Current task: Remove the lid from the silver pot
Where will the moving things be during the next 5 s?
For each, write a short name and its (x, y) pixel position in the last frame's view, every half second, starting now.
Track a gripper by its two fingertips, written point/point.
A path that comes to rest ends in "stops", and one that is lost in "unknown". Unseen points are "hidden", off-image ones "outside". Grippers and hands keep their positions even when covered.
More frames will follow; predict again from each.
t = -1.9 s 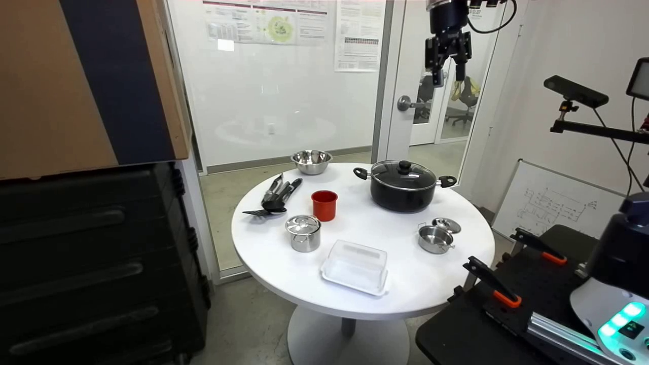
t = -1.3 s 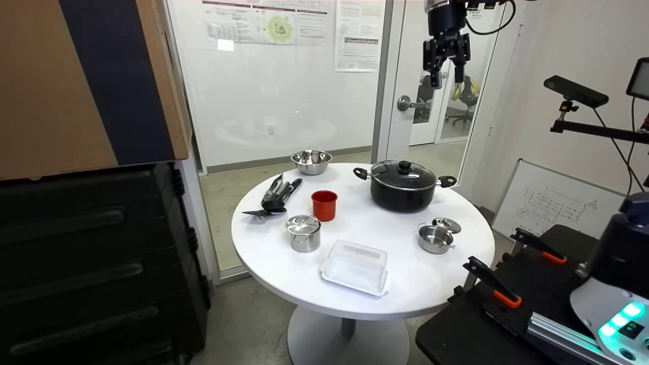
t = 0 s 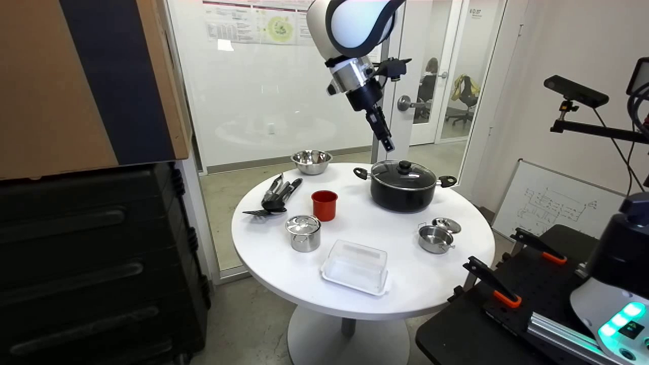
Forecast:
gripper: (388, 138)/(391, 150) (377, 146)/(383, 159) (328, 162)/(339, 178) (311, 172)/(316, 191) (312, 173)/(315, 192) (318, 194)/(319, 212) (312, 203)/(314, 220) (301, 209)/(306, 225) (298, 211)/(304, 227) (300, 217)/(302, 226) (302, 220)/(302, 221)

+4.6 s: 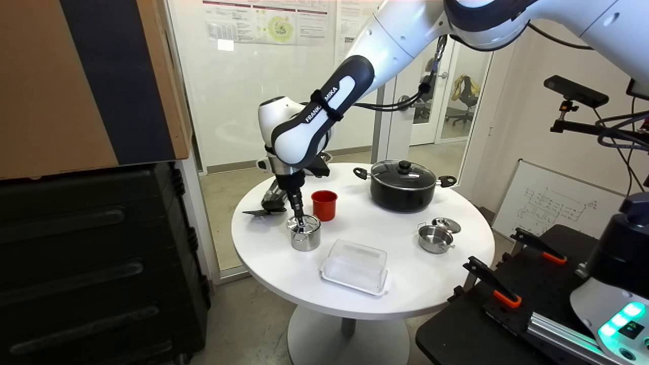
small silver pot lid: (303, 224) (303, 222) (301, 214) (332, 214) (357, 218) (356, 234) (357, 240) (354, 238) stops
gripper: (300, 218)/(302, 225) (302, 220)/(302, 221) (299, 213)/(299, 213) (327, 203)/(327, 203) (356, 216)/(356, 216) (353, 238)/(353, 238) (354, 239)/(354, 240) (350, 236)/(350, 237) (352, 236)/(349, 241) (353, 226)/(344, 241) (350, 208)/(339, 225)

